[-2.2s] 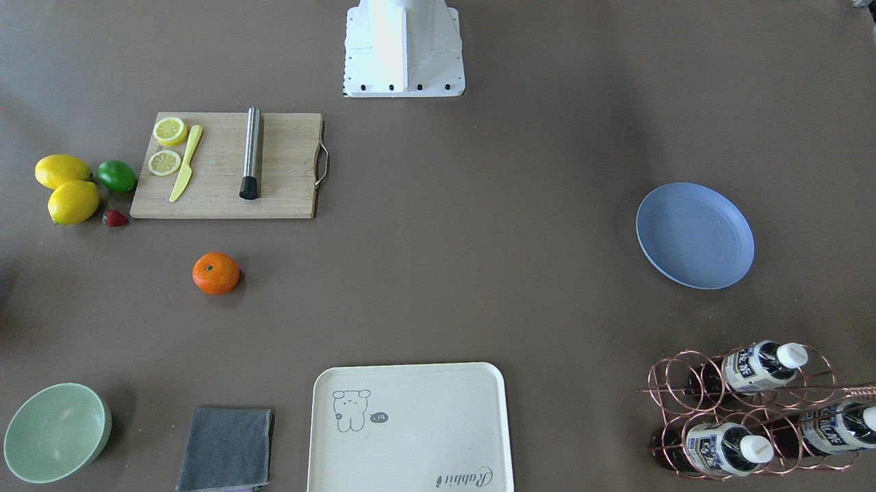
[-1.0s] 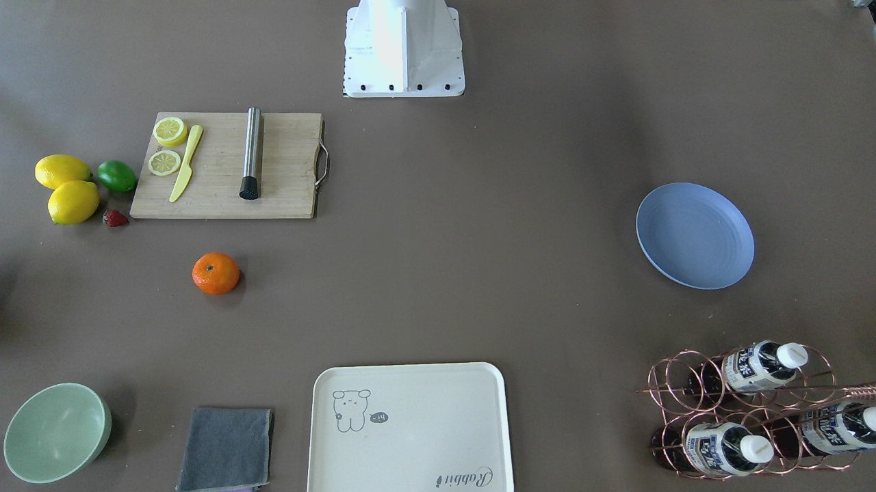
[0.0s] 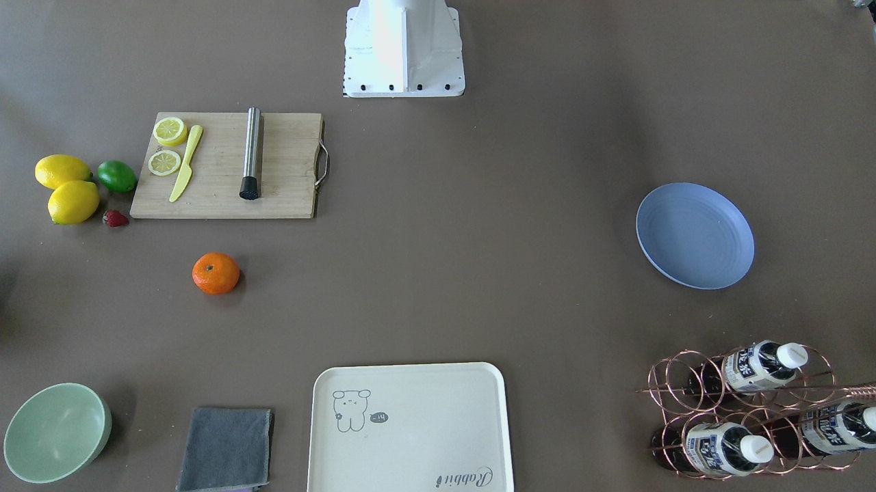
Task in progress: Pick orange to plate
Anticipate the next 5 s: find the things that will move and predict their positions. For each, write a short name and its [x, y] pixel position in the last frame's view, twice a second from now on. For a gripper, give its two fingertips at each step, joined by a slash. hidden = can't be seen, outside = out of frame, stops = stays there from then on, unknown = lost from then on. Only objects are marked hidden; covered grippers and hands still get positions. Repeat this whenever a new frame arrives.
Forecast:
robot's left gripper: outside outside outside outside outside outside outside outside outside outside outside/[849, 218]

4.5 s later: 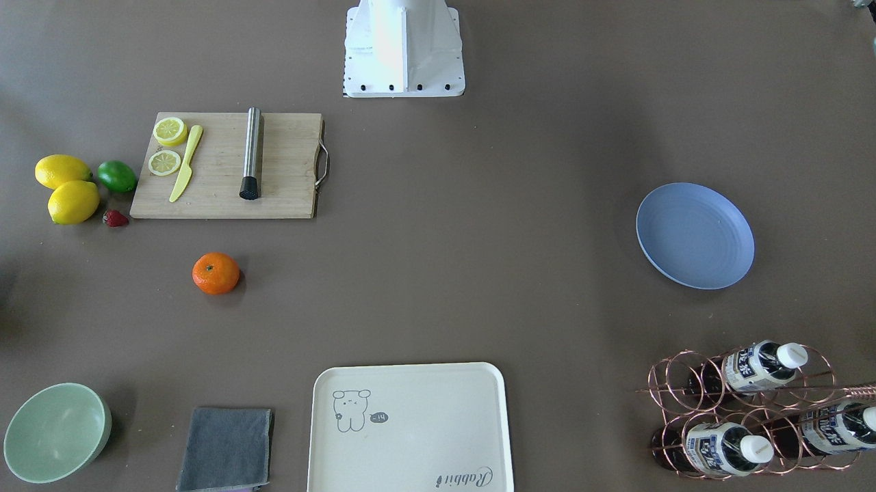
blue plate: [695, 235] [695, 235] [695, 235] [695, 234] [695, 231] [695, 229] [683, 222] [671, 230] [656, 224] [606, 215] [530, 212]
robot's left gripper: outside outside/[843, 220] [832, 245]/[786, 235] [787, 242]/[745, 230] [764, 240]/[725, 226] [743, 239]/[728, 233] [728, 239]/[723, 237] [717, 246]/[713, 245] [716, 235]/[714, 234] [666, 220]/[664, 220] [570, 221]/[568, 221]
robot's right gripper: outside outside outside [4, 241]/outside [22, 241]/outside [25, 242]/outside [24, 242]/outside [25, 242]/outside [25, 240]/outside [62, 241]/[5, 247] [145, 251]/[89, 254]

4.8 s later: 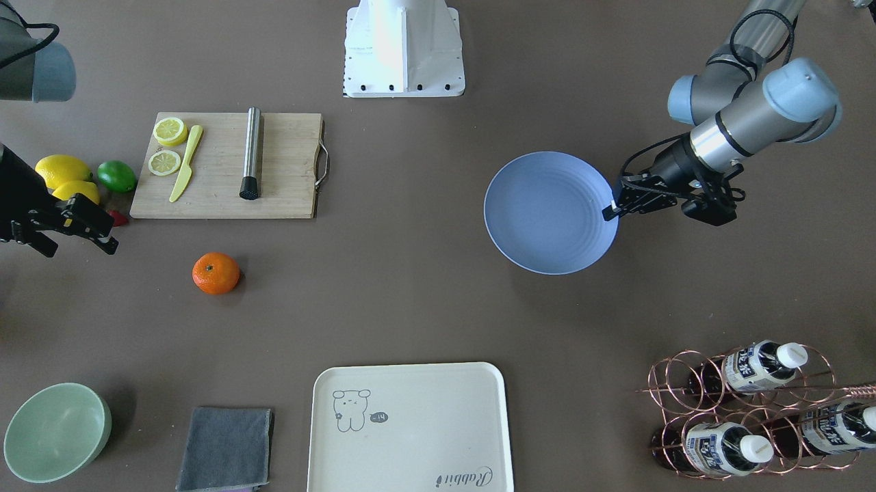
blue plate: [550, 213] [495, 210] [440, 207] [399, 206] [400, 209] stops
orange: [216, 273] [216, 273] [216, 273] [216, 273] [216, 273] [216, 273] [220, 273] [226, 273] [249, 265] [275, 255] [314, 241]
robot's left gripper: [606, 218]/[604, 217] [513, 221]/[511, 220] [456, 206]/[454, 206] [454, 203]/[451, 203] [471, 204]/[442, 199] [485, 206]/[446, 200] [485, 206]/[446, 200] [487, 208]/[448, 202] [488, 209]/[449, 203] [511, 222]/[469, 213] [577, 238]/[529, 223]
robot's right gripper: [112, 248]/[56, 252] [182, 249]/[128, 251] [202, 250]/[149, 251] [208, 251]/[156, 252] [225, 252]/[174, 253] [237, 272]/[186, 272] [239, 279]/[188, 279] [252, 271]/[204, 270] [257, 269]/[217, 269] [294, 251]/[254, 254] [363, 226]/[322, 228]

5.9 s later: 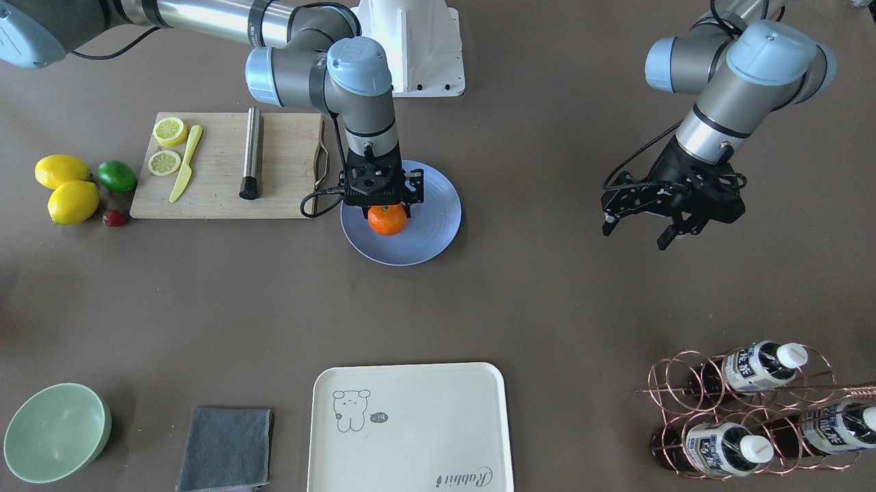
robot's left gripper: [656, 247]/[604, 234] [664, 247]/[614, 235] [665, 247]/[616, 234] [717, 240]/[666, 226] [874, 230]/[809, 217] outside outside stops
robot's right gripper: [408, 211]/[371, 213] [412, 209]/[375, 210] [420, 207]/[373, 205] [356, 232]/[306, 231] [205, 250]/[149, 258] [2, 242]/outside outside outside outside outside outside

